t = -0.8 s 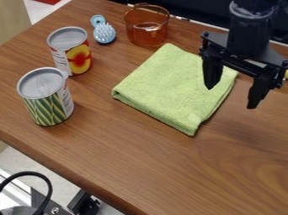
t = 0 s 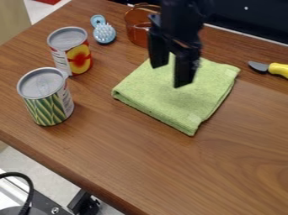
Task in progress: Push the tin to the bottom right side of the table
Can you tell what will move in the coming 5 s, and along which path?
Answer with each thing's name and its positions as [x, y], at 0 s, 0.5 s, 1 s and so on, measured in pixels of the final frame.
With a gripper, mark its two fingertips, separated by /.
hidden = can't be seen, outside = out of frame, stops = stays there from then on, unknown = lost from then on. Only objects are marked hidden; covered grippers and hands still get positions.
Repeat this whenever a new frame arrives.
green bean tin: [46, 97] [46, 97] [46, 97] [46, 97] [46, 97] [52, 99] [81, 112] [109, 124] [136, 136] [156, 143] [166, 145]
black robot gripper: [159, 67]/[182, 86] [102, 40]/[109, 60] [57, 34]/[51, 56] [20, 39]/[7, 64] [14, 66]/[0, 92] [35, 91]/[16, 117] [64, 99]/[46, 127] [93, 108]/[76, 137] [117, 118]/[102, 149] [136, 122]/[121, 154] [136, 107]/[122, 136]

